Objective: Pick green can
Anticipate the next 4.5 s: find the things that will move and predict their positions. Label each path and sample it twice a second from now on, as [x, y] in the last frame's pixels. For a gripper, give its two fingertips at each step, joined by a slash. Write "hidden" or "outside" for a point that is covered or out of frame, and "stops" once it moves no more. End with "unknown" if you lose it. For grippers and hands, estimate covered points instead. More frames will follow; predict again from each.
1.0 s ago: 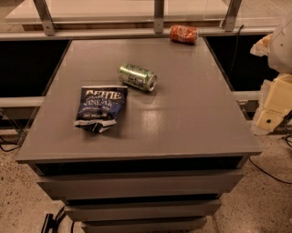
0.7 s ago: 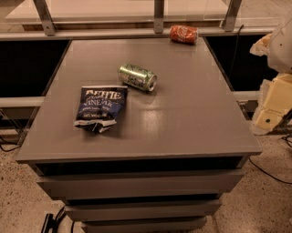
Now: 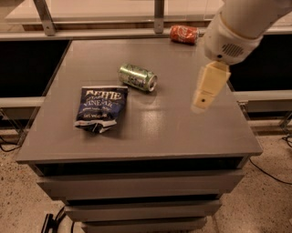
green can: [137, 77] [137, 77] [137, 77] [137, 77] [137, 77] [137, 77] [137, 77] [137, 75] [138, 72] [135, 66]
robot gripper: [197, 110]/[199, 46] [174, 105]/[178, 50] [151, 100]/[157, 54] [135, 97]/[142, 58] [134, 96]/[143, 61] [132, 94]/[143, 63] [131, 93]/[142, 64] [132, 90]/[141, 66] [136, 84]/[140, 68] [133, 78]/[137, 61]

